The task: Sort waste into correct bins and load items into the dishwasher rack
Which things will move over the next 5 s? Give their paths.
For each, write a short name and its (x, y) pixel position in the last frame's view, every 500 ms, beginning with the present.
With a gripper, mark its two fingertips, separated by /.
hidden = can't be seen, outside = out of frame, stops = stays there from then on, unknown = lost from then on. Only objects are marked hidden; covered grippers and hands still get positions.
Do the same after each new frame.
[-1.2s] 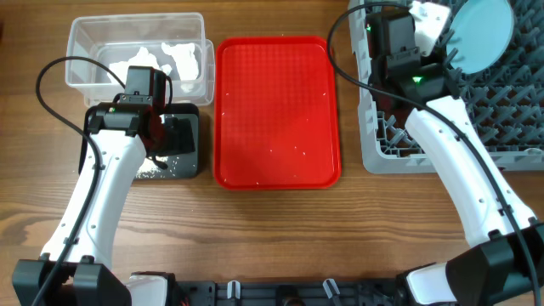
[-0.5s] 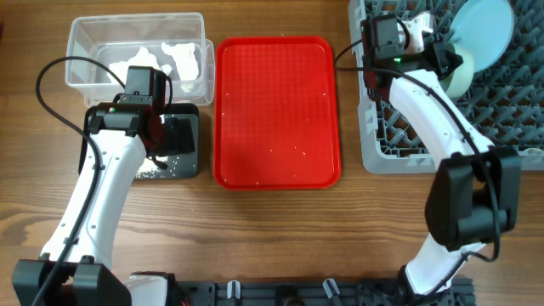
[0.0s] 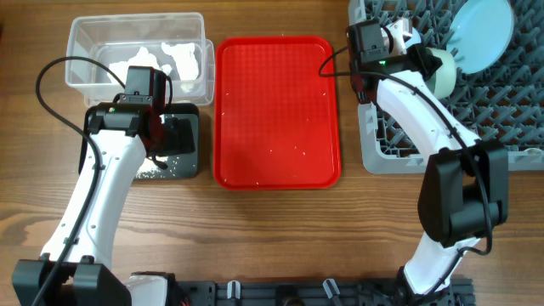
pale green bowl: (437, 73) (411, 97) hidden hidden (411, 97) stops
robot's left gripper: (139, 148)/(183, 142) (139, 148)/(183, 142) (139, 148)/(183, 142) (139, 148)/(183, 142) (139, 148)/(183, 142) (139, 148)/(183, 142) (139, 148)/(183, 142) (139, 148)/(183, 142) (139, 148)/(183, 142) (130, 131)/(175, 124) (141, 130)/(185, 126)
robot's right gripper: (438, 62)/(439, 62) (378, 71)/(409, 50) (361, 10)/(421, 6) (386, 45)/(452, 23) (349, 89)/(391, 44) (388, 94)/(455, 68) (374, 153)/(425, 139) (371, 162)/(419, 152) stops

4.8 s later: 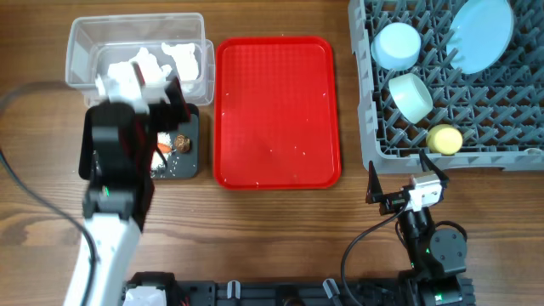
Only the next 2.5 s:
robot's left gripper: (130, 90)/(177, 83) (136, 151)/(179, 147) (138, 167)/(180, 162) (134, 164)/(178, 160) (134, 164)/(178, 160) unknown

